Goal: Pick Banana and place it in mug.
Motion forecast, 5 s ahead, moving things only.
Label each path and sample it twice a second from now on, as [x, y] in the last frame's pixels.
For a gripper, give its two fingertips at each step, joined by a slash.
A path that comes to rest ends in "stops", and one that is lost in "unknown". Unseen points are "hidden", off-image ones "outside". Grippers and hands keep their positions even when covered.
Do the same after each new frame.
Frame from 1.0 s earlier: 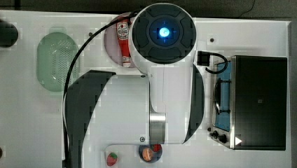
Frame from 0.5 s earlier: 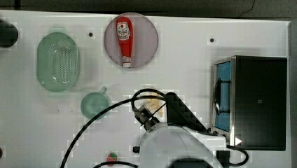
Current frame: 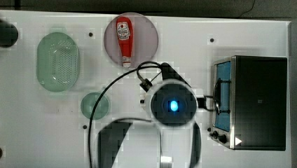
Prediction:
peeled yellow banana: hidden [155, 104] hidden hidden hidden hidden hidden hidden [93, 118] [85, 113] [95, 107]
gripper: [169, 110]/[150, 90] [166, 118]/[149, 107] [161, 108]/[145, 99] [156, 106]/[142, 99] [157, 99]/[149, 95] [158, 106]/[150, 101] [164, 105]/[152, 99] [138, 106]/[126, 100] [85, 122]/[76, 115] [78, 120]/[71, 112] [99, 119]/[87, 103]

